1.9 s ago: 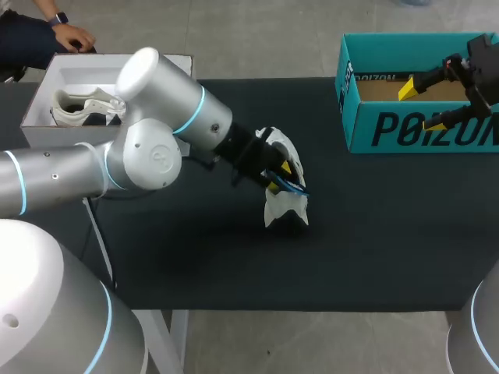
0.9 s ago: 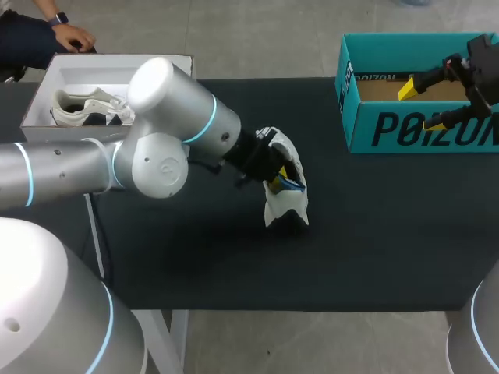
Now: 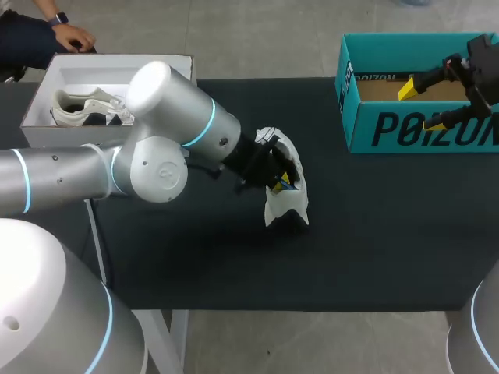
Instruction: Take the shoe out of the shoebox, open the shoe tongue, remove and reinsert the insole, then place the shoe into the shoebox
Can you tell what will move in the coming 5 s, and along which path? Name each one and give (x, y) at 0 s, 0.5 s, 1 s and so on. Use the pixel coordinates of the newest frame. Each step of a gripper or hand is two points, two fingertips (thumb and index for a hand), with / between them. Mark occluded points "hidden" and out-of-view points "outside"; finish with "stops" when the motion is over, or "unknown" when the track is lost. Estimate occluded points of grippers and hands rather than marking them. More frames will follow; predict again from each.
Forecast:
left gripper: (282, 192)/(290, 184) (279, 193)/(292, 175) (281, 181)/(298, 162) (279, 186)/(290, 176) (277, 192)/(282, 190) (277, 201)/(280, 201) (285, 200)/(288, 199) (284, 202)/(288, 202) (286, 189)/(289, 189) (288, 184)/(291, 183) (288, 183)/(291, 182)

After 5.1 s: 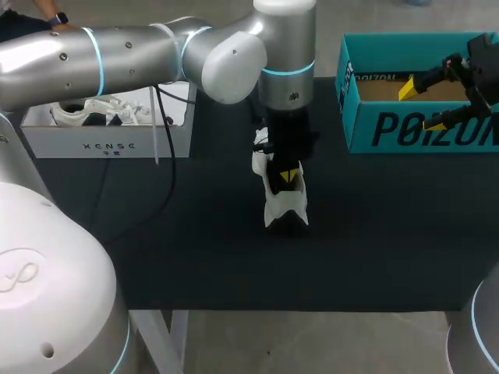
left gripper: (288, 183)/(291, 182) (283, 177)/(286, 177) (269, 172)/(280, 171) (267, 173)/(286, 169) (264, 176)/(294, 171) (263, 177)/(298, 172) (262, 178)/(302, 173) (265, 171)/(300, 166) (269, 161)/(294, 156) (273, 152)/(281, 150) (269, 155)/(272, 154)

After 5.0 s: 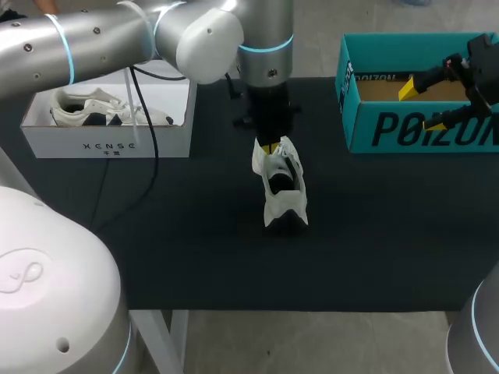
left gripper: (269, 155)/(272, 154) (264, 158)/(267, 157) (279, 180)/(283, 173) (284, 193)/(286, 173) (289, 204)/(290, 174) (294, 217)/(295, 182) (299, 223)/(296, 188) (295, 224)/(293, 189) (291, 229)/(291, 194) (290, 231)/(289, 201) (290, 229)/(289, 208)

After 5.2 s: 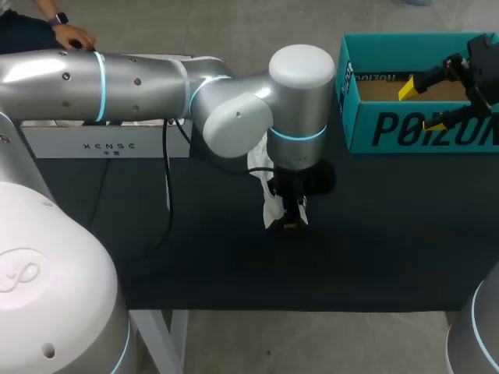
white sneaker with black stripes: (279, 180) (278, 177) (271, 167) (278, 156) (269, 137) (268, 131) (264, 128) (259, 124) (231, 107) (189, 81) (147, 63)
black and blue insole: (279, 183) (278, 180) (271, 171) hidden hidden (266, 136) (261, 133) (254, 130) hidden hidden hidden
left gripper: (290, 228)/(289, 210) (291, 225)/(290, 214) (282, 219)/(281, 209) (278, 211)/(278, 200) (251, 187)/(255, 177) (235, 175)/(241, 167) (217, 162)/(224, 156) (198, 148)/(205, 145) (162, 122)/(170, 119) (116, 86)/(124, 85) (74, 71)/(82, 68)

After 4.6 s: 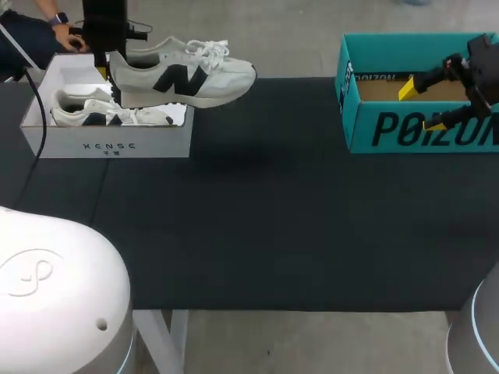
white sneaker with black stripes: (181, 76) (139, 60) (133, 59) (127, 58) (115, 51) (104, 44) (105, 48) (109, 53) (112, 64) (115, 75) (117, 83)
left gripper: (107, 79)/(115, 78) (66, 69)/(73, 65) (62, 67)/(69, 64) (57, 65)/(65, 62) (45, 55)/(53, 52) (36, 43)/(43, 39) (39, 47)/(46, 43) (46, 53)/(53, 49) (51, 61)/(58, 57) (55, 72)/(63, 68) (58, 79)/(66, 76)

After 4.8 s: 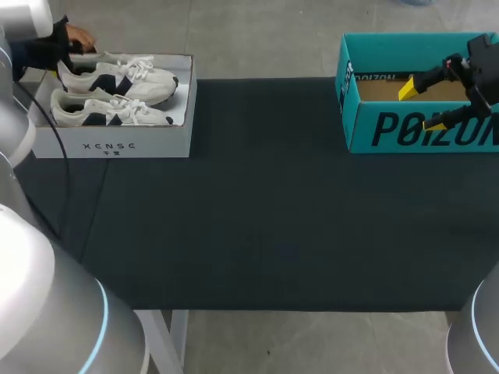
left gripper: (58, 79)/(66, 75) (58, 80)/(67, 77) (59, 82)/(68, 79) (51, 75)/(72, 72) (42, 68)/(76, 66) (39, 63)/(80, 60) (43, 61)/(83, 54) (44, 61)/(82, 50) (50, 73)/(76, 56) (71, 100)/(86, 77) (80, 112)/(90, 82)
human hand with watch: (76, 51)/(82, 51) (76, 51)/(82, 51) (76, 51)/(82, 51) (67, 62)/(74, 62) (57, 72)/(66, 74) (52, 79)/(62, 82) (55, 81)/(65, 84) (58, 78)/(69, 81) (63, 59)/(73, 58) (58, 54)/(66, 54) (56, 55)/(66, 54)

